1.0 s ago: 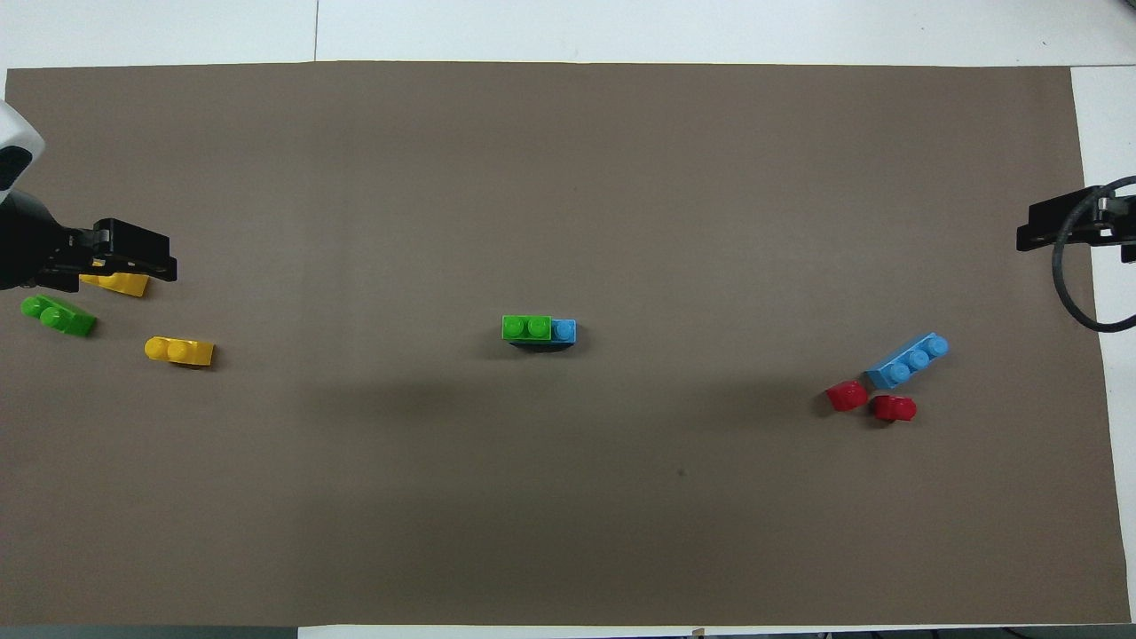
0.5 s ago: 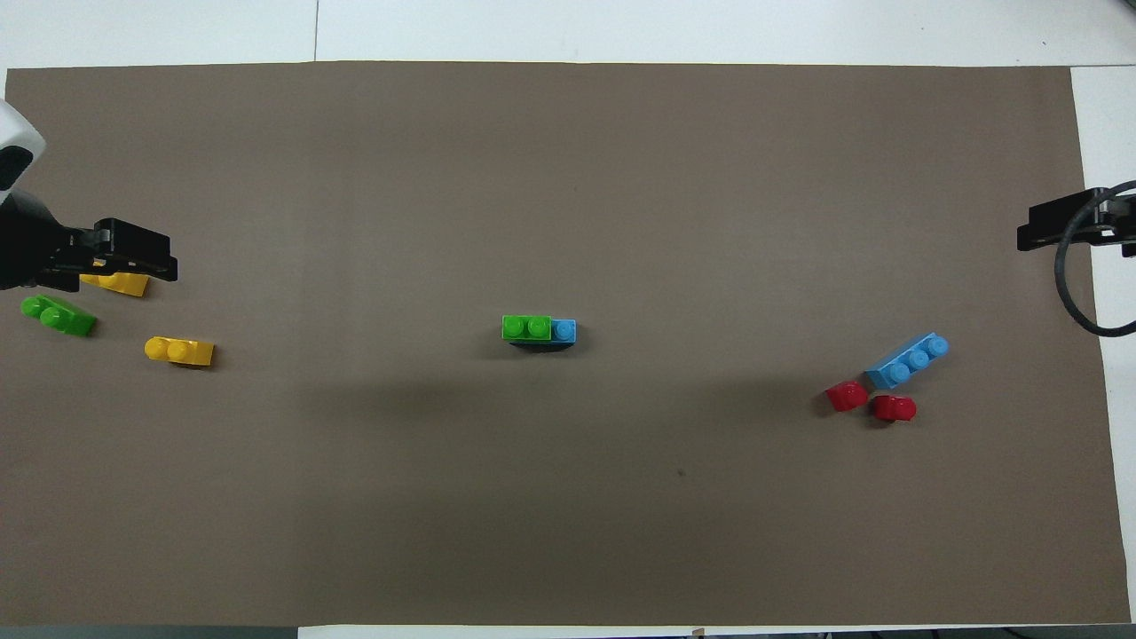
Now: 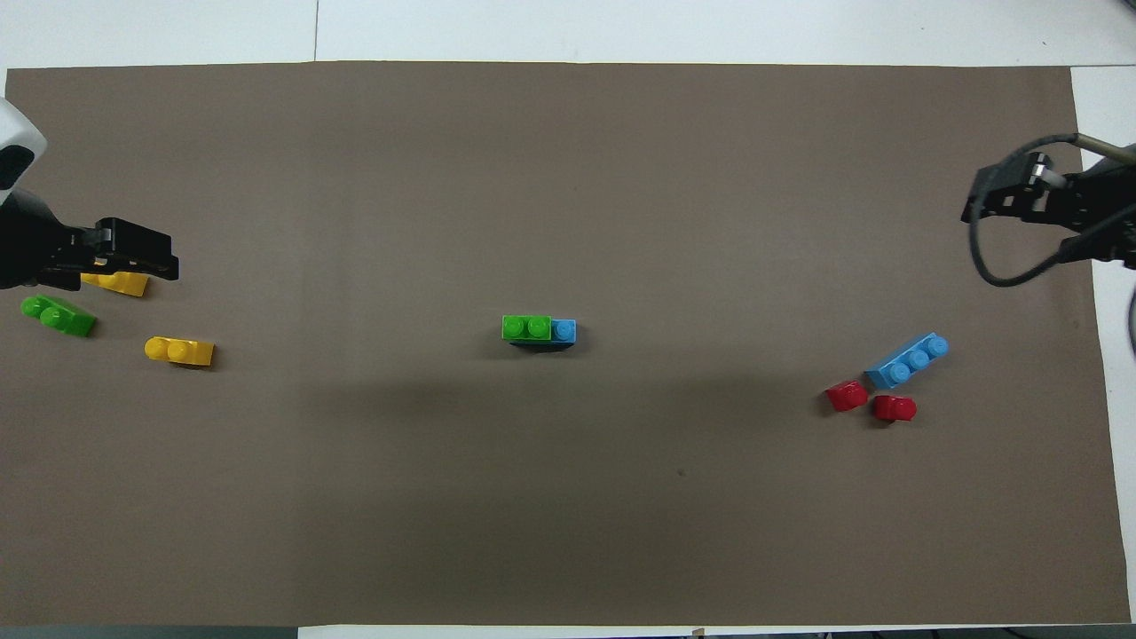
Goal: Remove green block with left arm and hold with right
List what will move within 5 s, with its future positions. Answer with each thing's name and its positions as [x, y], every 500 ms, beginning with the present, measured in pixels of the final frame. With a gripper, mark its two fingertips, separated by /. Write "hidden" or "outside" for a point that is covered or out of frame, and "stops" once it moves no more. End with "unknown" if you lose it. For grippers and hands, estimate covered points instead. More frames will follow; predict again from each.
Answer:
robot's left gripper: [167, 266]/[74, 277] [208, 268]/[119, 297] [318, 287]/[253, 349] [402, 310]/[377, 390] [473, 311]/[472, 386] [487, 301]/[494, 372] [492, 294]/[501, 363] [498, 291]/[508, 358] [512, 299]/[521, 364] [514, 311]/[519, 350] [515, 315]/[518, 339]
robot's right gripper: [1058, 249]/[968, 211] [843, 297]/[801, 223] [727, 329]/[710, 255] [636, 341]/[630, 271] [601, 355]/[598, 290] [578, 360]/[577, 297] [568, 356]/[568, 310] [567, 344]/[567, 321] stops

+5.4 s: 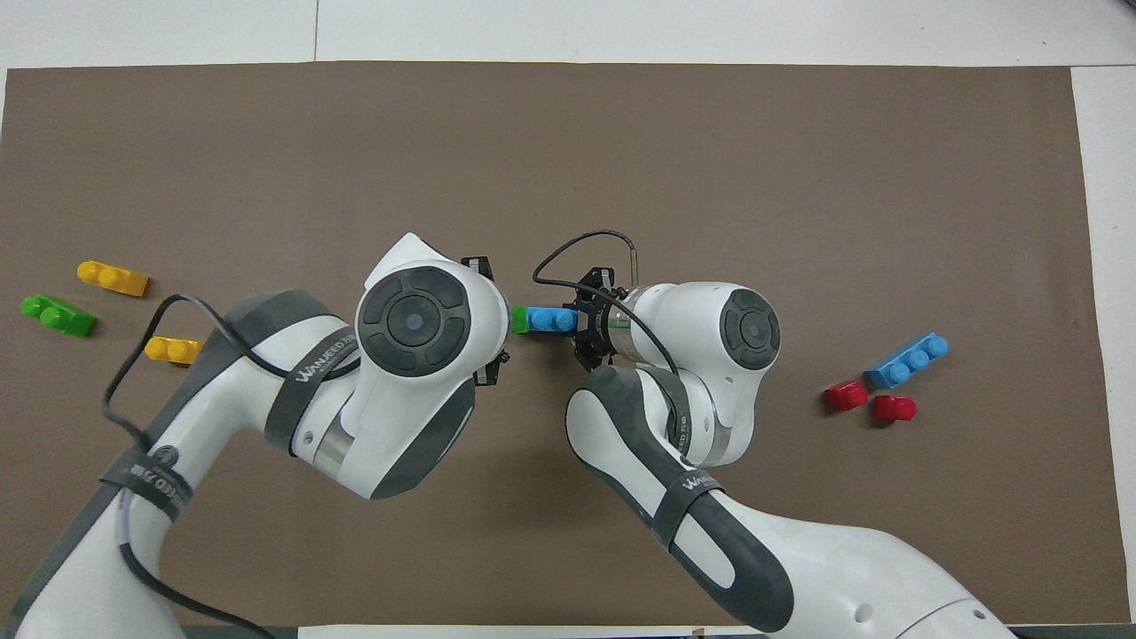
green block: [501, 319] [382, 307] [254, 291] [228, 278] [218, 268] [229, 266] stops
long blue block: [552, 319] [680, 266] [847, 277] [838, 295] [830, 306] stops
robot's left gripper: [489, 305]/[491, 331] [372, 290]/[369, 318] [235, 274]/[227, 301] [196, 259]/[187, 283] [215, 252]/[206, 273] [222, 248]/[213, 268] [225, 227]/[197, 276] [211, 212]/[164, 263] [191, 220]/[116, 254] [144, 265]/[50, 280] [142, 293]/[48, 305]
robot's right gripper: [568, 331]/[568, 308] [713, 269]/[710, 245] [874, 287]/[870, 263] [857, 301]/[853, 279] [852, 313]/[847, 291] [860, 319]/[850, 271] [925, 295]/[887, 232] [1030, 307]/[944, 268] [1084, 285]/[984, 274] [1121, 278]/[1019, 268] outside/[1034, 279]

